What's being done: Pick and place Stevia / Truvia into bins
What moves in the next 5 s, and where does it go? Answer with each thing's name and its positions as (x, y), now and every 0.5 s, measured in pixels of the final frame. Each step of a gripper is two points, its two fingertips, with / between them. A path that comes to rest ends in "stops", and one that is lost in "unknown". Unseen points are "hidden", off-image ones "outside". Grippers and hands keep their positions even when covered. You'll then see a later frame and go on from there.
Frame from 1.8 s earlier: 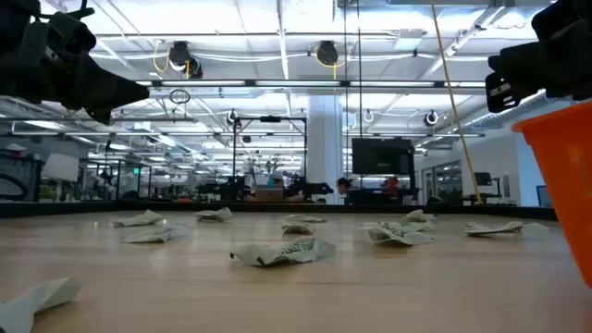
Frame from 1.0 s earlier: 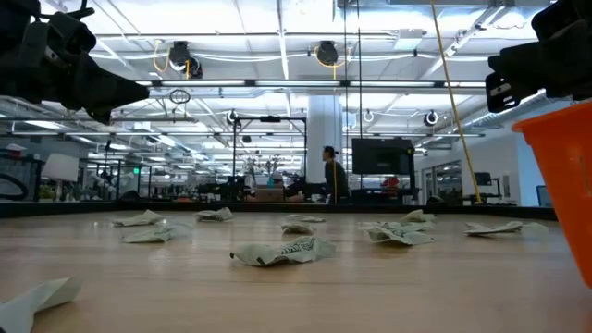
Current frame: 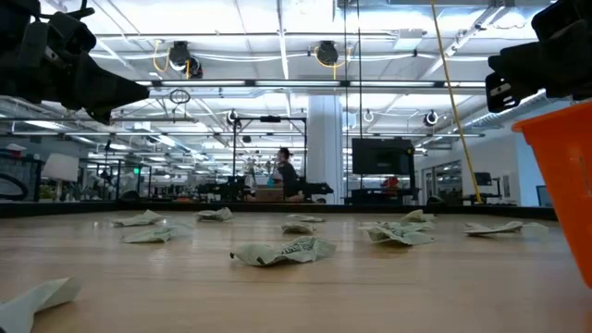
pale green sweetener packet: (417, 217) (417, 217) (417, 217) (417, 217) (417, 217) (417, 217) (417, 217) (417, 217) (417, 213) (417, 209) (412, 188)
robot's left gripper: (149, 95)/(147, 93) (149, 95)/(147, 93) (149, 95)/(147, 93) (152, 84)/(151, 81) (154, 71)/(153, 68) (155, 75)/(154, 72) (155, 77)/(154, 73) (149, 32)/(148, 27) (172, 39)/(172, 35) (195, 66)/(194, 62) (200, 99)/(199, 97)
robot's right gripper: (505, 71)/(496, 76) (505, 71)/(496, 76) (505, 71)/(496, 76) (505, 71)/(496, 76) (504, 70)/(495, 75) outside (475, 10)/(469, 17) (423, 102)/(418, 100) (422, 196)/(415, 189) (420, 208)/(416, 204) (404, 178)/(404, 178)

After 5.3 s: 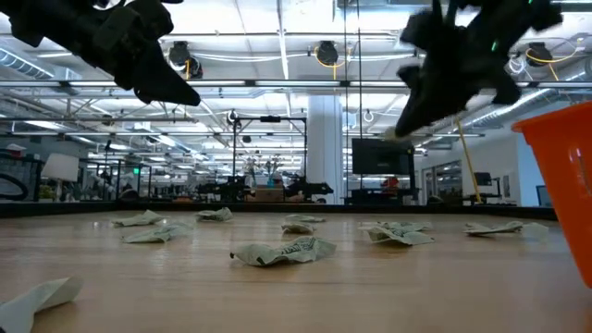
pale green sweetener packet: (398, 133) (508, 24) (559, 41) hidden hidden hidden hidden hidden hidden hidden hidden
pale green sweetener packet: (496, 228) (496, 228) (496, 228) (496, 228) (496, 228) (496, 228) (497, 225) (501, 220) (491, 211) (497, 53) (575, 89)
robot's left gripper: (201, 103)/(199, 99) (202, 102)/(200, 97) (203, 102)/(204, 96) (203, 101)/(204, 96) (206, 96)/(207, 90) stops
robot's right gripper: (400, 126)/(400, 126) outside outside outside outside (512, 126)/(486, 129) (525, 213)/(508, 206) (525, 226)/(512, 221) (514, 204)/(513, 204) (533, 81)/(531, 82) outside

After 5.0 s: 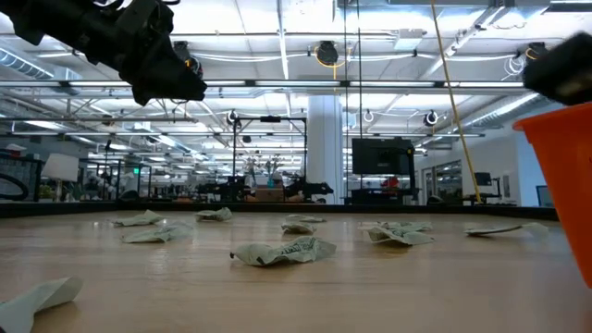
pale green sweetener packet: (214, 215) (214, 215) (214, 215) (214, 215) (217, 214) (254, 174) (311, 108) (323, 97) (327, 100) stops
robot's left gripper: (205, 97)/(207, 89) (201, 94)/(201, 84) (198, 164)/(198, 164) (191, 207)/(193, 212) (203, 217)/(204, 223) (247, 188)/(247, 188) (308, 101)/(308, 101) (310, 117)/(310, 117) (322, 103)/(322, 103) (326, 96)/(326, 96) (325, 97)/(327, 95)
robot's right gripper: outside outside (551, 5)/(515, 21) outside/(462, 4) (470, 74)/(454, 77) (415, 99)/(399, 98) (353, 87)/(348, 86) (343, 87)/(341, 85) stops

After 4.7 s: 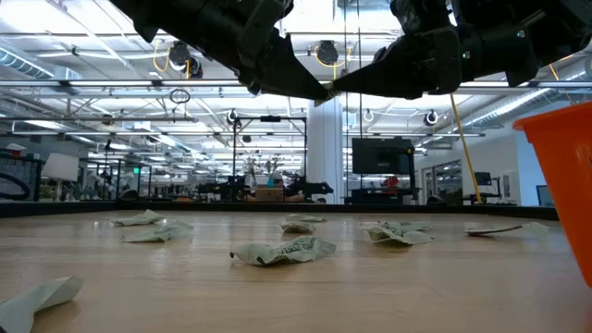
pale green sweetener packet: (327, 93) (329, 101) (483, 62) (575, 39) hidden hidden hidden hidden hidden hidden hidden
pale green sweetener packet: (139, 219) (139, 219) (139, 219) (139, 219) (139, 219) (139, 219) (139, 218) (155, 196) (231, 115) (283, 45) (296, 24)
robot's left gripper: (325, 96)/(326, 96) (323, 96)/(327, 92) (289, 93)/(292, 90) (286, 95)/(290, 91) (264, 97)/(266, 94) (156, 184)/(151, 186) (156, 214)/(158, 226) (159, 222)/(159, 222) (271, 99)/(271, 99) (309, 33)/(309, 33) (321, 4)/(321, 4)
robot's right gripper: (339, 85)/(338, 85) (343, 91)/(342, 91) outside outside outside outside/(505, 6) (452, 9)/(437, 14) (418, 35)/(409, 38) (358, 78)/(349, 76) (319, 51)/(313, 56) (316, 21)/(307, 30)

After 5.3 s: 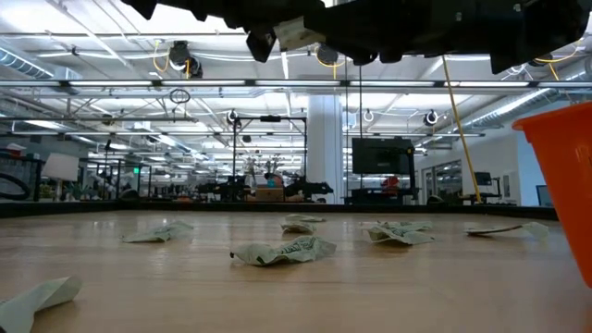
pale green sweetener packet: (300, 31) (303, 57) (467, 69) (574, 50) hidden hidden hidden hidden hidden hidden hidden
pale green sweetener packet: (156, 234) (156, 234) (156, 234) (156, 234) (158, 234) (162, 233) (183, 215) (229, 170) (275, 126) (339, 97) (429, 91)
robot's left gripper: (322, 12)/(322, 12) (316, 50)/(316, 46) (288, 101)/(289, 96) (287, 101)/(290, 95) (257, 130)/(259, 123) (171, 220)/(166, 220) (178, 228)/(175, 229) (271, 161)/(271, 161) (301, 116)/(301, 116) (308, 106)/(308, 106) (305, 111)/(307, 111)
robot's right gripper: (310, 29)/(307, 35) (308, 60)/(308, 60) (478, 70)/(478, 70) outside outside (545, 67)/(512, 79) (438, 91)/(425, 96) (349, 100)/(352, 110) (318, 96)/(325, 113) (318, 104)/(321, 110) (331, 123)/(331, 123)

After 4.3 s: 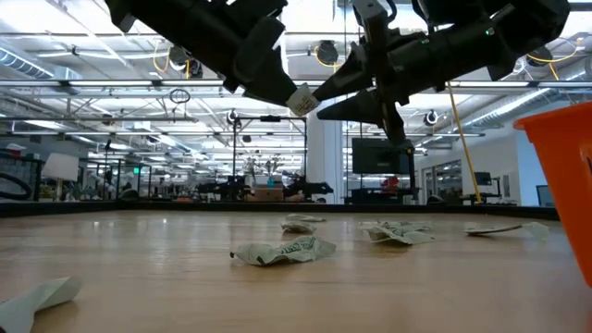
pale green sweetener packet: (302, 100) (393, 94) (483, 88) (574, 81) hidden hidden hidden hidden hidden hidden hidden
pale green sweetener packet: hidden hidden hidden hidden hidden hidden hidden hidden (109, 177) (211, 129) (293, 95)
robot's left gripper: (308, 106)/(308, 106) (308, 106)/(310, 106) (291, 125)/(295, 127) (288, 127)/(296, 127) (182, 116)/(165, 93) outside outside outside outside (234, 137)/(235, 137) (288, 111)/(289, 111)
robot's right gripper: (317, 100)/(323, 113) (320, 108)/(320, 108) (426, 74)/(426, 74) outside outside (494, 34)/(466, 35) (383, 62)/(373, 52) (356, 69)/(350, 61) (339, 67)/(335, 75) (323, 97)/(327, 107) (316, 84)/(320, 93)

